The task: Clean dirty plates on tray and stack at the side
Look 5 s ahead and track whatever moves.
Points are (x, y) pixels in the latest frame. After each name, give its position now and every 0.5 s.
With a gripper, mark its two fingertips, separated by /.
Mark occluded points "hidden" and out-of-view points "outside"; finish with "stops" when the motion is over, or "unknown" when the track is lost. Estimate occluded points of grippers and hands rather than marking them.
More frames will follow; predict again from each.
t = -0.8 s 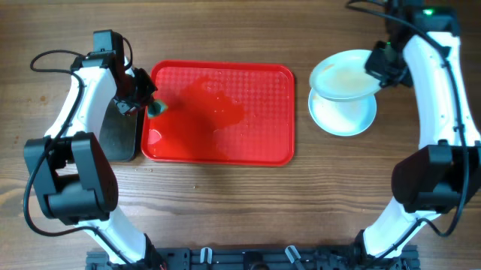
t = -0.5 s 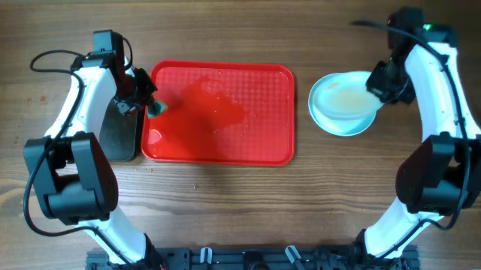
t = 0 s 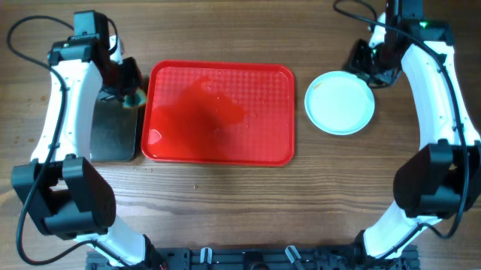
green and yellow sponge: (135, 98) (114, 113) (108, 117) stops
robot's left gripper: (132, 89)/(132, 89) (109, 104)/(114, 103) (87, 122)/(121, 108) (69, 77)/(107, 59) (71, 77)/(109, 59) (72, 77)/(109, 60) (72, 77)/(109, 59) (72, 77)/(109, 59) (72, 71)/(114, 55) (97, 123)/(141, 117) (113, 139)/(154, 136)
robot's right gripper: (340, 65)/(355, 72) (291, 67)/(314, 70) (287, 73)/(310, 74) (316, 73)/(361, 69) (323, 72)/(370, 67) (341, 92)/(391, 79) (335, 138)/(378, 127) (328, 143)/(368, 134) stops

